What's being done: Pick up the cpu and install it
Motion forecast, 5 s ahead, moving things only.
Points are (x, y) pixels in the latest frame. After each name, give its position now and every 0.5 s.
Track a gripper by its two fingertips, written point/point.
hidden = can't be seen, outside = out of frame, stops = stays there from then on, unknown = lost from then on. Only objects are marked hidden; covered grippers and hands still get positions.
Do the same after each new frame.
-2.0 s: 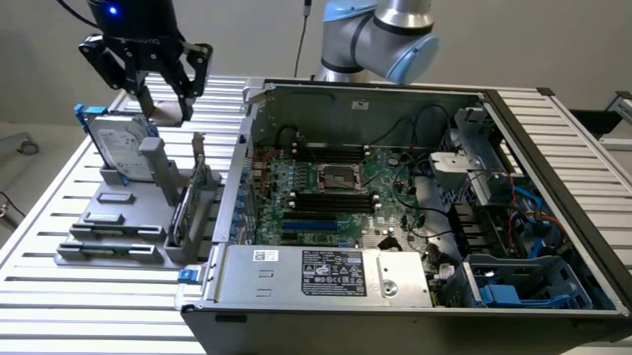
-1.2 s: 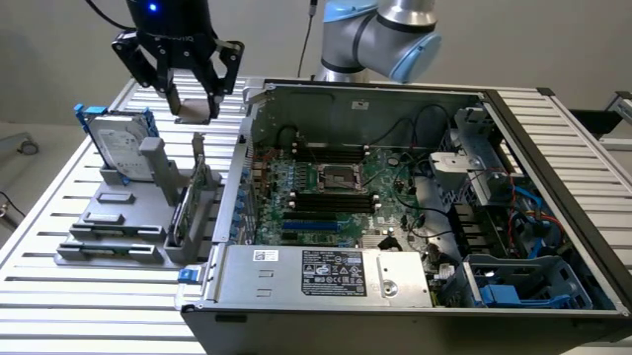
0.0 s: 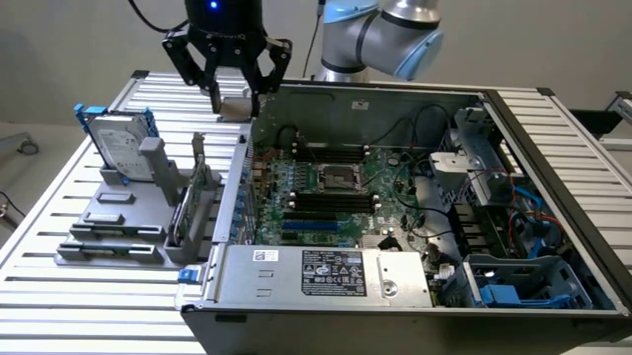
silver CPU chip: (236, 109) (253, 109) (271, 109) (288, 111) (305, 113) (321, 115) (333, 117) (339, 118) (344, 119) stops
gripper: (254, 113)/(220, 110) (271, 113)/(237, 111) (288, 113)/(255, 111) (305, 115)/(272, 112) (320, 117)/(289, 114) (335, 119)/(305, 116) (349, 120)/(320, 118) (357, 122)/(328, 119) stops

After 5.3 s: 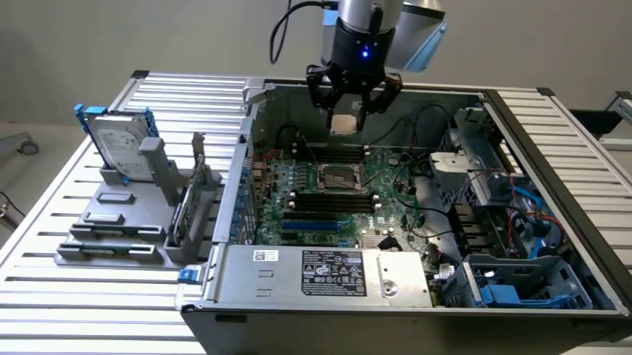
silver CPU chip: (345, 125) (345, 130) (345, 134) stops
gripper: (357, 127)/(330, 125) (357, 132)/(331, 130) (357, 137)/(331, 135) (357, 139)/(331, 138) stops

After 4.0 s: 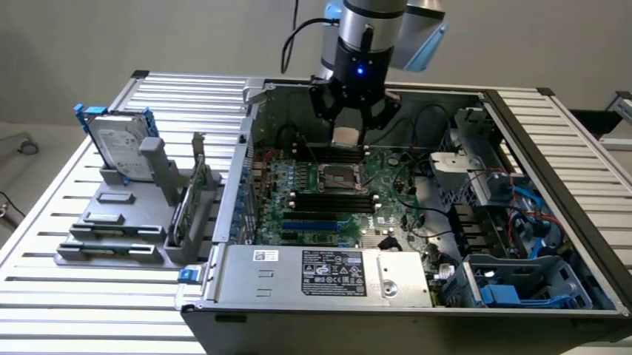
gripper: (358, 141)/(333, 136) (359, 142)/(333, 136) (359, 143)/(334, 135) (359, 144)/(335, 135) (359, 145)/(337, 135) (359, 147)/(338, 135) (359, 148)/(339, 135) (359, 149)/(340, 135) (359, 151)/(342, 136) (358, 154)/(343, 138) (357, 157)/(344, 141)

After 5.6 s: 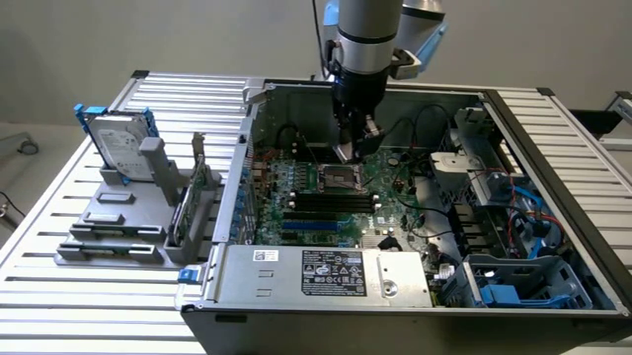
silver CPU chip: (348, 152) (348, 152) (348, 154) (348, 155) (348, 157) (347, 159) (343, 161) (341, 163) stops
gripper: (356, 161)/(345, 144) (354, 161)/(345, 144) (353, 162)/(345, 144) (352, 165)/(346, 147) (350, 168)/(347, 150) (349, 169)/(347, 151) (345, 170)/(344, 152) (339, 173)/(338, 155) stops

